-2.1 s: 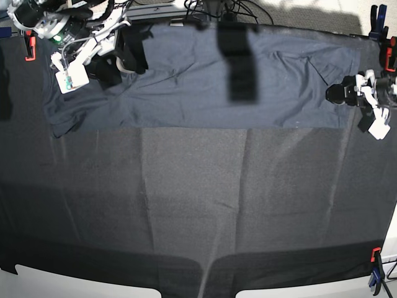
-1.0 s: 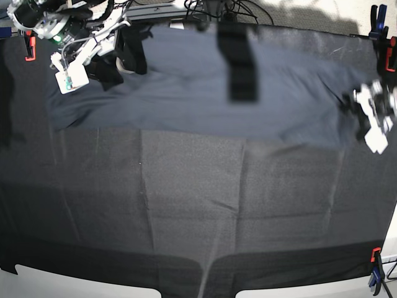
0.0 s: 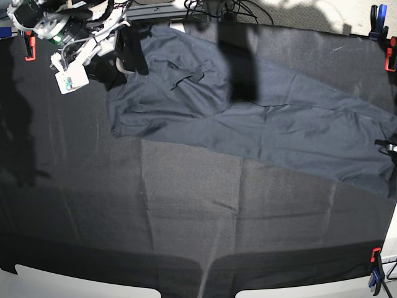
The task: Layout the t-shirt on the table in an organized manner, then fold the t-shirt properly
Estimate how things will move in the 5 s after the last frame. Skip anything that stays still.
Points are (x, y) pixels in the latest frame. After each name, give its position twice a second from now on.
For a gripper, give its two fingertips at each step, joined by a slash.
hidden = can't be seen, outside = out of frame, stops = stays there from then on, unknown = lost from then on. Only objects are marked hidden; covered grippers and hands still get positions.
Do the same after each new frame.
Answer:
dark gray t-shirt: (236, 109) (227, 106) (218, 103) (213, 102) (212, 102) (210, 101) (210, 101) (210, 101) (212, 101) (216, 102) (192, 113)
robot's left gripper: (395, 162)/(394, 161) (356, 147)/(355, 147) (292, 130)/(291, 129) (286, 127)/(285, 126) (277, 122)/(276, 121) (273, 128)/(265, 119) (282, 133)/(273, 124) stops
robot's right gripper: (129, 67)/(110, 77) (129, 73)/(110, 83) (129, 73)/(110, 83) (129, 73)/(110, 83) (129, 73)/(110, 83) (129, 73)/(110, 83) (98, 102)/(81, 104) (114, 102)/(100, 102) (133, 100)/(120, 101) (163, 110)/(150, 113) (133, 119)/(132, 119)

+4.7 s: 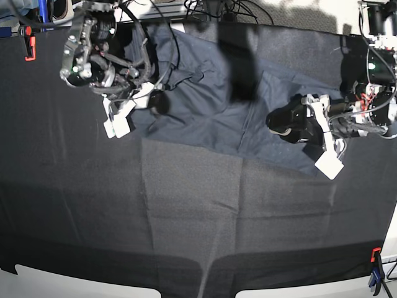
dark gray t-shirt: (218, 102) (175, 121) (175, 140) (179, 150) (189, 152) (202, 150) (207, 148) (208, 148) (208, 148) (209, 148) (211, 148)
robot's left gripper: (281, 133)/(272, 124) (280, 133)/(271, 124) (241, 139)/(231, 131) (237, 127)/(226, 120) (246, 123)/(234, 115) (280, 120)/(267, 115) (297, 121)/(284, 116) (293, 123)/(280, 118) (294, 123)/(281, 118) (294, 123)/(280, 118) (319, 121)/(305, 117)
robot's right gripper: (160, 113)/(157, 113) (96, 140)/(95, 140) (85, 190)/(85, 190) (169, 192)/(168, 192) (204, 198)/(203, 198) (251, 180)/(232, 190) (229, 216)/(209, 226) (155, 202)/(137, 202) (195, 182)/(180, 186) (206, 180)/(206, 180) (244, 145)/(243, 145)

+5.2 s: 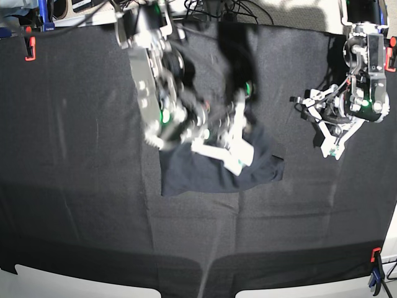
dark gray t-shirt: (212, 148) (212, 146) (211, 145) (212, 144) (212, 142) (212, 142) (218, 146) (220, 142) (217, 132) stops
robot's left gripper: (321, 121)/(306, 117) (320, 122)/(306, 118) (320, 124)/(306, 120) (334, 128)/(319, 125) (285, 180)/(268, 171) (206, 119)/(193, 104) (239, 126)/(227, 114) (275, 137)/(263, 126) (286, 146)/(274, 135) (328, 167)/(312, 159) (361, 109)/(346, 106)
robot's right gripper: (252, 128)/(252, 129) (238, 108)/(237, 109) (233, 100)/(229, 106) (260, 108)/(251, 124) (201, 222)/(187, 230) (200, 202)/(188, 206) (180, 170)/(168, 174) (168, 130)/(156, 136) (171, 111)/(158, 118) (141, 118)/(127, 125) (105, 53)/(90, 60)

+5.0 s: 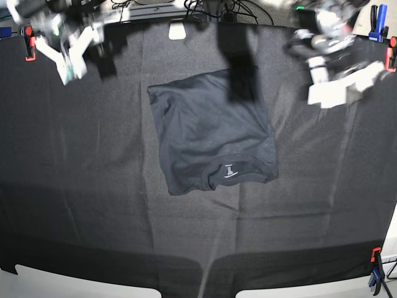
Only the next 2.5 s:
robot's left gripper: (365, 106)/(350, 102) outside outside outside outside outside
robot's right gripper: (104, 50)/(89, 56) (104, 8)/(89, 15) outside outside outside outside

